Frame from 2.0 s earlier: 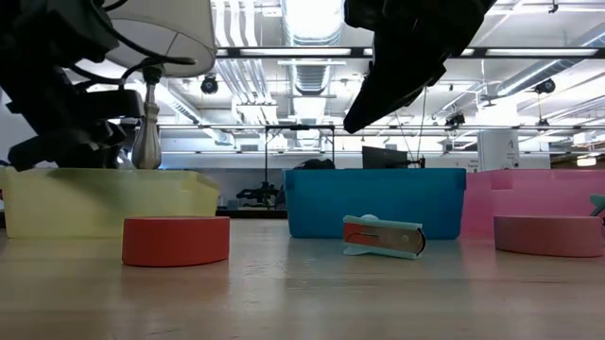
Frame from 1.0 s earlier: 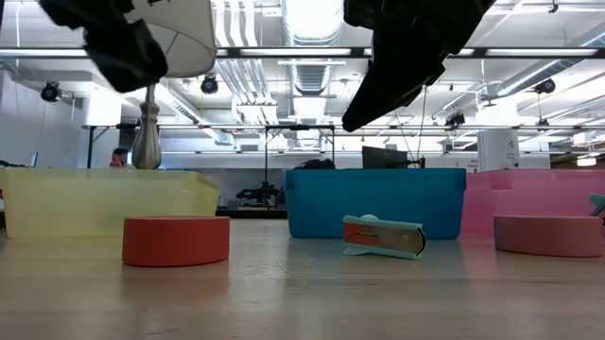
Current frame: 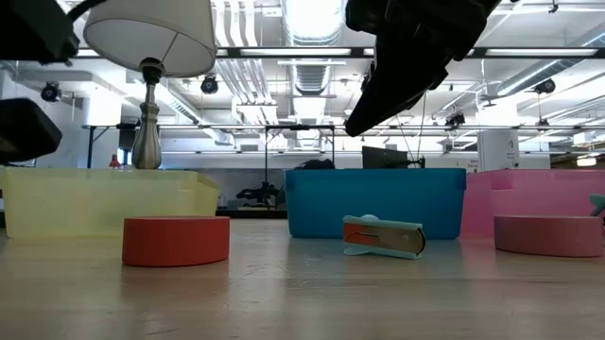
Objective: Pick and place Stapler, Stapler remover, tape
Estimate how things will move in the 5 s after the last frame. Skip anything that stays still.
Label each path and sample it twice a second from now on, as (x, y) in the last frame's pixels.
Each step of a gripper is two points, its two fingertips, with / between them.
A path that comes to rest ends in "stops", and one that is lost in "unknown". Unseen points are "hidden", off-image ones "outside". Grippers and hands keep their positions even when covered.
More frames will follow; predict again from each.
blue plastic bin: (374, 203) (374, 203) (374, 203) (374, 203) (374, 203) (374, 203) (373, 202) (370, 202) (365, 203) stops
robot's left gripper: outside outside outside (115, 122)/(104, 116) (301, 92)/(301, 91) (337, 149)/(339, 150) (340, 172)/(342, 174) (336, 184)/(337, 186) (338, 201)/(338, 203) (352, 194)/(352, 199) (331, 107)/(331, 103)
robot's right gripper: (350, 127)/(349, 131) (350, 127)/(349, 131) (349, 127)/(349, 131) (375, 110)/(369, 119) (475, 104)/(462, 117) (496, 90)/(480, 106) (479, 83)/(468, 101) (474, 79)/(465, 98) (468, 71)/(460, 92) (481, 70)/(470, 92) (448, 60)/(438, 81)

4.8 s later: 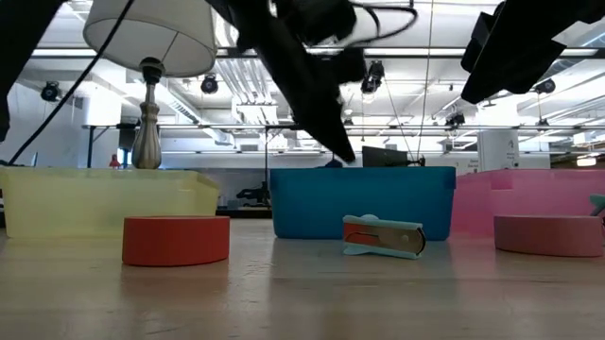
mint green mini stapler: (384, 237) (384, 237) (384, 237) (362, 236) (347, 236) (347, 236) (346, 236) (341, 206) (335, 168) (328, 129) hidden
robot's left gripper: (344, 157)/(346, 158) (293, 52)/(290, 42) (236, 48)/(228, 35) (236, 26)/(229, 10) (237, 29)/(229, 13) (237, 28)/(229, 12) (235, 37)/(227, 22) (232, 45)/(224, 31) stops
robot's right gripper: (479, 74)/(469, 95) (417, 16)/(408, 44) (389, 117)/(388, 133) (401, 218)/(404, 218) (374, 206)/(378, 207) (348, 209)/(354, 211) (346, 235)/(350, 234) (357, 235)/(358, 235) (332, 175)/(332, 178) (341, 133)/(341, 135) (344, 75)/(345, 74)

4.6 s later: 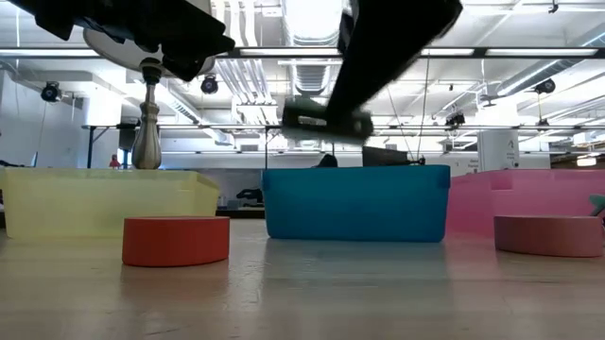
robot's right gripper: (335, 111)/(334, 113) (349, 93)/(351, 92) (371, 187)/(372, 185) (377, 199)/(379, 196) (374, 177)/(377, 173) (431, 107)/(434, 109) (569, 104)/(577, 116) outside (593, 193)/outside outside outside

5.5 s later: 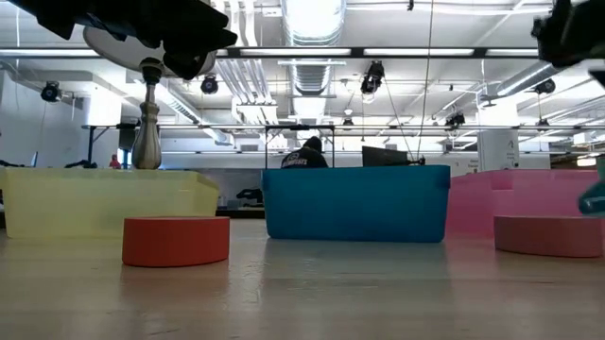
teal staple remover: (598, 193) (453, 62) (398, 102) hidden hidden hidden hidden hidden hidden hidden hidden
robot's right gripper: outside (460, 27)/(462, 38) (383, 92)/(393, 95) (390, 156)/(400, 156) (380, 187)/(390, 187) (387, 196)/(400, 195) (372, 183)/(387, 183) (365, 96)/(378, 109) (544, 140)/(538, 152) (575, 229)/(559, 228) (551, 235)/(542, 233)

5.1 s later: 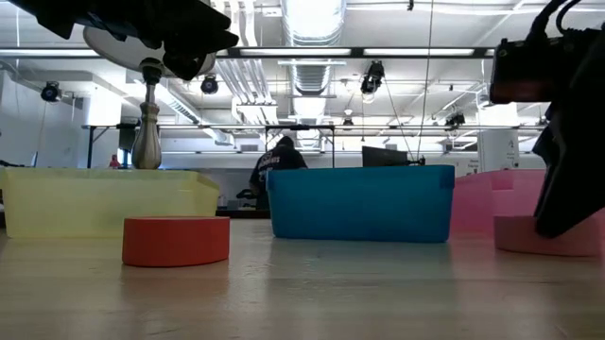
pink tape roll: (547, 236) (547, 183) (475, 94) (487, 104) hidden hidden hidden hidden hidden hidden hidden
robot's right gripper: (548, 236)/(543, 237) (553, 203)/(549, 204) (466, 62)/(459, 67) (472, 100)/(474, 100) (492, 161)/(497, 162) (468, 191)/(473, 192) (472, 215)/(477, 215) (468, 212)/(473, 212) (459, 207)/(471, 206) (416, 150)/(429, 154) (568, 100)/(572, 121)

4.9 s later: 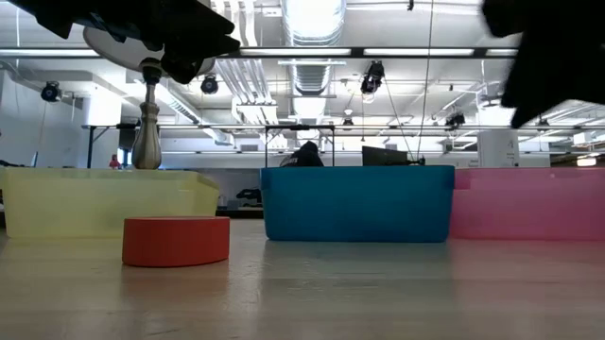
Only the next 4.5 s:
red tape roll: hidden hidden hidden hidden hidden hidden (507, 16) (451, 78) (488, 159) hidden
robot's right gripper: (503, 108)/(511, 124) outside outside outside outside outside (537, 46)/(533, 48) (419, 67)/(423, 67) (465, 171)/(469, 171) (523, 219)/(527, 217)

